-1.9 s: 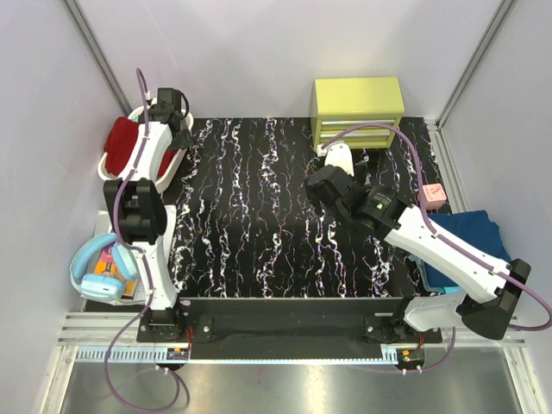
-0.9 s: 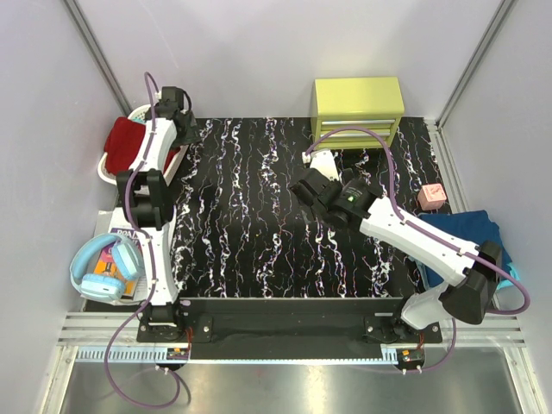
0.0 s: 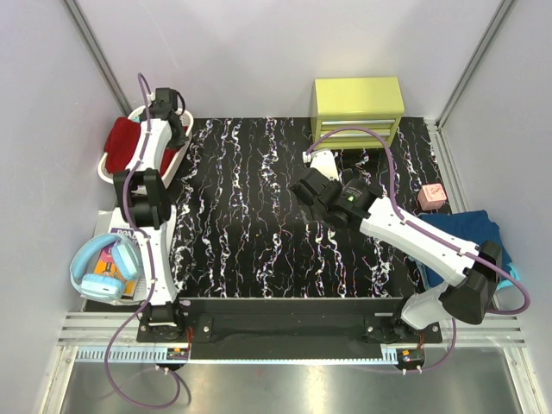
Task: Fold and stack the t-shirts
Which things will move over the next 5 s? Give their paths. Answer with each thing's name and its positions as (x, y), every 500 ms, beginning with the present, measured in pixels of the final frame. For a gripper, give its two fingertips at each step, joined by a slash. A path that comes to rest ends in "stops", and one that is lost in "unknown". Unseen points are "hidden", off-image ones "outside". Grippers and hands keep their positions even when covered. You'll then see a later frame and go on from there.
dark red t-shirt: (141, 149) (188, 144) (218, 189) (238, 253) (266, 241) (281, 241) (291, 241) stops
left gripper: (173, 148)/(180, 148) (189, 129)/(194, 129) (211, 156)/(216, 156) (247, 205)/(252, 204) (321, 203)/(328, 201) (289, 215)/(305, 210) (256, 222)/(278, 216) (235, 220)/(256, 217) (230, 222)/(251, 219) (226, 225)/(248, 222) (226, 226)/(248, 224)
right gripper: (305, 221)/(327, 224) (303, 214)/(324, 218) (303, 210)/(325, 213) (310, 208)/(332, 210) (340, 215)/(363, 217) (339, 220)/(363, 223) (329, 231)/(353, 232) (298, 249)/(322, 246) (277, 255)/(299, 250) (265, 257)/(281, 252) (280, 258)/(287, 256)

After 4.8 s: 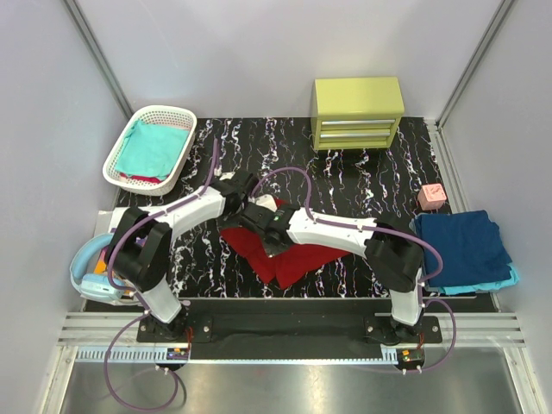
dark red t-shirt: (291, 241) (289, 241) (294, 250) (308, 268) (315, 273) stops
left gripper: (224, 226)/(246, 224) (229, 225)/(253, 223) (233, 221)/(258, 219) (234, 223)/(257, 220) (246, 243)/(269, 243) (252, 259)/(275, 262) (244, 255)/(265, 257) (241, 253)/(261, 254) (244, 258)/(264, 260) (248, 264)/(269, 267) (252, 265)/(267, 267)
right gripper: (268, 254)/(275, 253) (308, 266)/(315, 265) (335, 288)/(347, 288) (310, 283)/(333, 282) (292, 242)/(319, 244) (300, 227)/(326, 231) (304, 232)/(329, 235) (307, 237)/(332, 239) (307, 238)/(333, 241) stops

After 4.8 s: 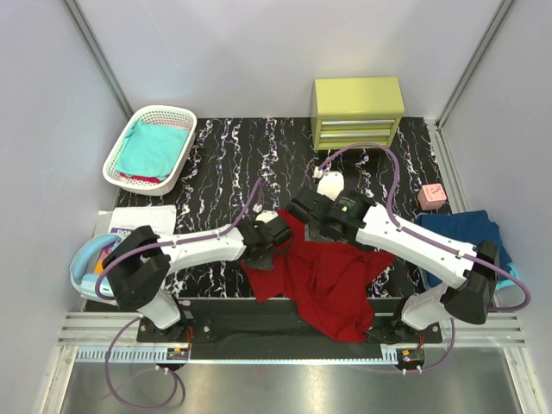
dark red t-shirt: (315, 273) (315, 273) (308, 266) (304, 260) (299, 255) (299, 256) (299, 258) (299, 258) (299, 257) (296, 229) (311, 182)
left gripper: (250, 267)/(271, 269) (254, 263)/(263, 264) (232, 219)/(238, 220) (224, 188)/(230, 188) (220, 160)/(225, 160) (221, 166)/(226, 166) (221, 173)/(226, 173) (220, 174)/(225, 174) (219, 175)/(224, 175) (206, 153)/(211, 153) (189, 126)/(193, 129)
right gripper: (308, 241)/(334, 241) (309, 242)/(334, 243) (309, 242)/(334, 243) (308, 245)/(336, 245) (308, 247)/(338, 247) (296, 265)/(324, 260) (288, 268)/(314, 263) (292, 271)/(316, 265) (306, 257)/(313, 257) (321, 162)/(325, 162) (388, 125)/(391, 122)

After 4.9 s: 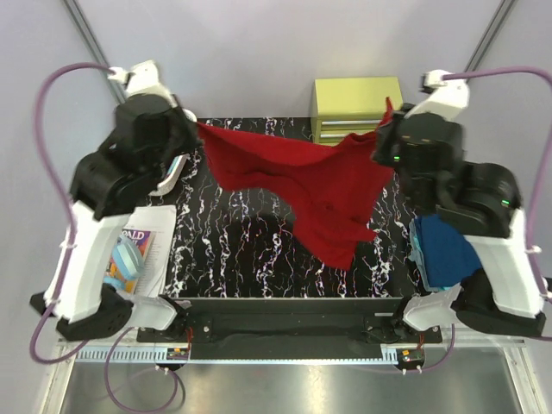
dark red t-shirt: (312, 181) (307, 187) (302, 190) (293, 189) (278, 196) (283, 181) (282, 186) (280, 207) (284, 207) (282, 201) (284, 199)
left gripper: (193, 126)/(197, 129) (177, 126)/(180, 130) (158, 130)/(161, 134) (147, 137)/(150, 141) (170, 124)/(173, 127) (159, 96)/(162, 99) (163, 101)/(166, 104) (180, 134)/(185, 137) (188, 140)/(192, 142) (188, 125)/(192, 127) (217, 128)/(221, 130)
right gripper: (382, 127)/(386, 123) (406, 121)/(409, 117) (427, 119)/(430, 114) (415, 126)/(417, 121) (377, 119)/(381, 114) (380, 100)/(383, 96) (377, 107)/(381, 104) (365, 137)/(370, 135) (345, 152)/(350, 150) (349, 137)/(354, 134) (338, 128)/(343, 126)

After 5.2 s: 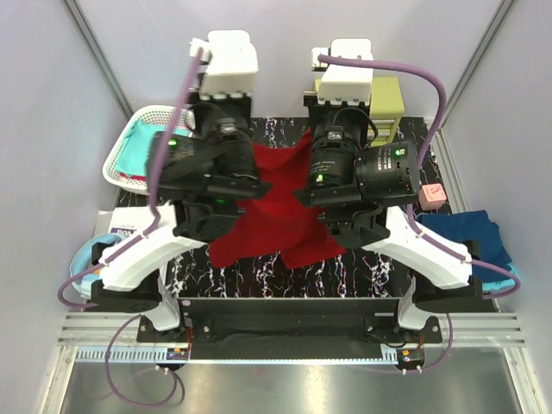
dark red t-shirt: (283, 199) (303, 209) (303, 211) (301, 213) (301, 211) (302, 210) (303, 212) (303, 214) (302, 218) stops
left gripper: (231, 135)/(236, 136) (269, 157)/(274, 158) (264, 179)/(269, 179) (226, 184)/(231, 183) (212, 183)/(216, 182) (214, 181)/(220, 180) (217, 181)/(222, 180) (219, 182)/(224, 181) (218, 186)/(223, 184) (218, 189)/(223, 188) (207, 190)/(212, 189)
right gripper: (328, 129)/(333, 128) (331, 130)/(336, 128) (311, 142)/(316, 140) (331, 152)/(336, 150) (341, 154)/(346, 152) (352, 152)/(357, 150) (370, 153)/(373, 150) (384, 155)/(386, 151) (376, 164)/(379, 161) (368, 172)/(373, 171) (374, 175)/(379, 175)

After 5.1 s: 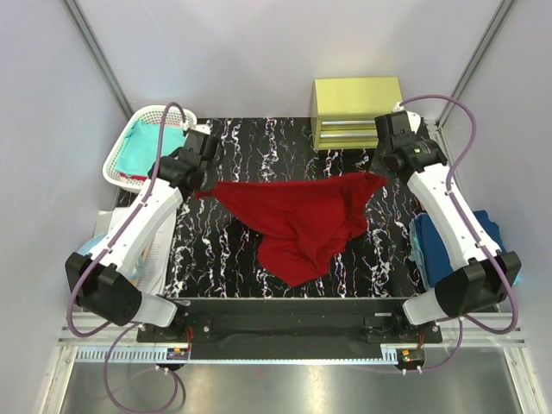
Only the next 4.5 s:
dark red t-shirt: (300, 218) (304, 202) (292, 191) (294, 199) (294, 201) (294, 201) (294, 201) (295, 202) (297, 204) (298, 206)
left gripper: (204, 190)/(210, 189) (213, 151)/(218, 150) (208, 141)/(213, 140) (205, 138)/(221, 138) (239, 171)/(257, 171) (238, 199)/(256, 200) (230, 205)/(248, 207) (230, 208)/(248, 209) stops
right gripper: (376, 175)/(381, 175) (374, 153)/(379, 154) (356, 133)/(361, 134) (349, 133)/(364, 136) (339, 173)/(358, 175) (339, 221)/(361, 222) (323, 242)/(350, 243) (324, 242)/(345, 242) (331, 239)/(346, 240) (337, 237)/(346, 239)

